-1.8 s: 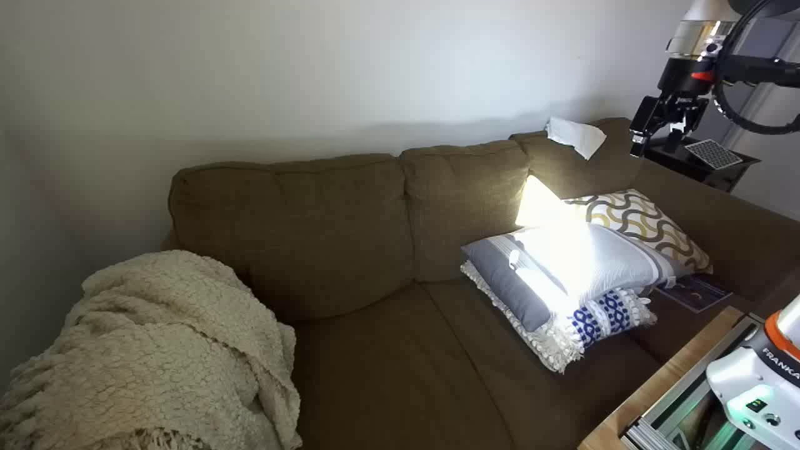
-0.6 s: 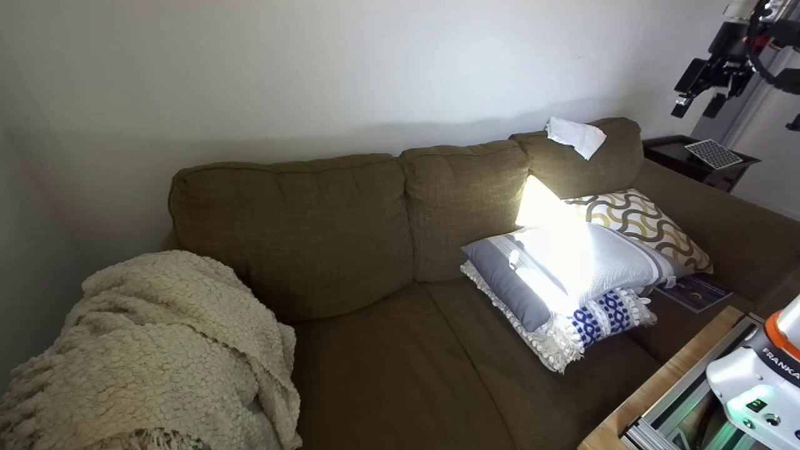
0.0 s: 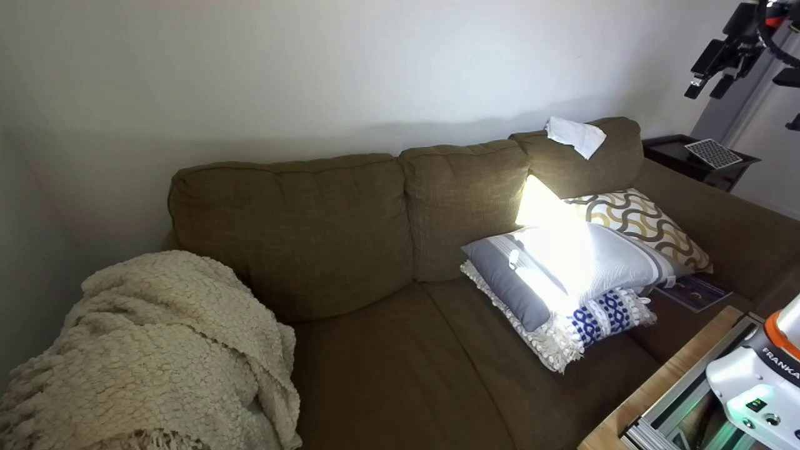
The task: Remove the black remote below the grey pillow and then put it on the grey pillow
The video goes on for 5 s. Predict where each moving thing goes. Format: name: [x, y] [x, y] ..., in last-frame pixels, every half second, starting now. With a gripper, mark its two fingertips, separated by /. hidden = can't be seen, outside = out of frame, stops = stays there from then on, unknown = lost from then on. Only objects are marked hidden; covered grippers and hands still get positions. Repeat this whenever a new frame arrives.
gripper: [714, 99]/[691, 99] [714, 99]/[691, 99] [677, 106]/[653, 106] [607, 141]/[585, 143] [593, 163]/[572, 167] [592, 161]/[571, 165] [595, 167]/[577, 170] [575, 181]/[561, 184] [570, 200]/[556, 203] [566, 208]/[550, 212] [560, 222]/[544, 226]

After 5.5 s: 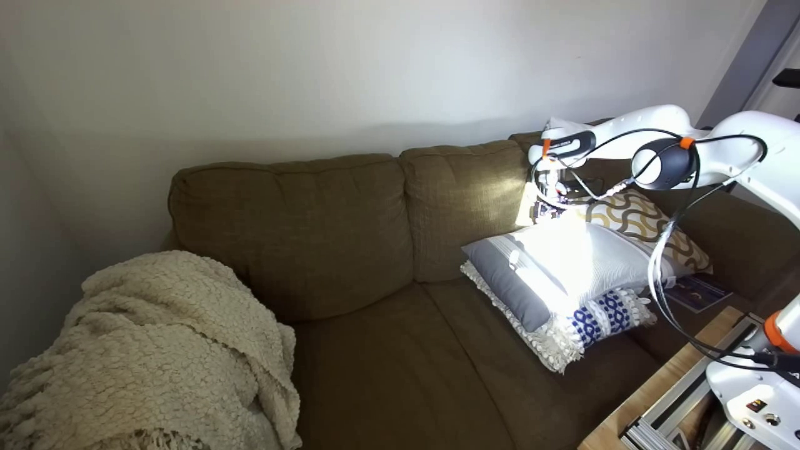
gripper: [559, 225]/[543, 229] [553, 236]/[537, 241] [547, 238]/[535, 244] [545, 238]/[537, 243] [544, 226]/[536, 231] [538, 211]/[530, 216] [536, 206]/[528, 211] [534, 196]/[526, 201] [541, 197]/[528, 206] [538, 199]/[523, 211] [528, 206]/[517, 215]

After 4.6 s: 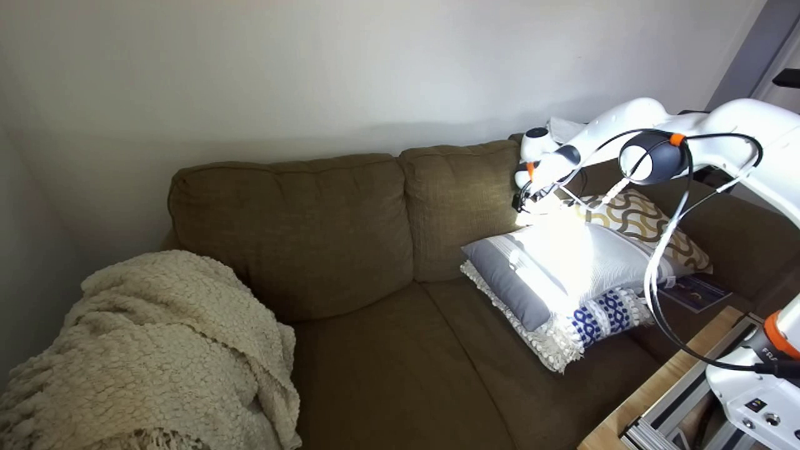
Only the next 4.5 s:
black remote: hidden hidden hidden [531, 217] [525, 200] [518, 202] [522, 215] [527, 226] stops
gripper: [535, 200]/[520, 212] [526, 207]/[516, 216] [523, 209]/[516, 215] [524, 194]/[517, 200] [519, 179]/[511, 185] [515, 196]/[507, 199] [527, 220]/[518, 222] [541, 235]/[530, 237] [546, 222]/[525, 226] [545, 192]/[524, 198]

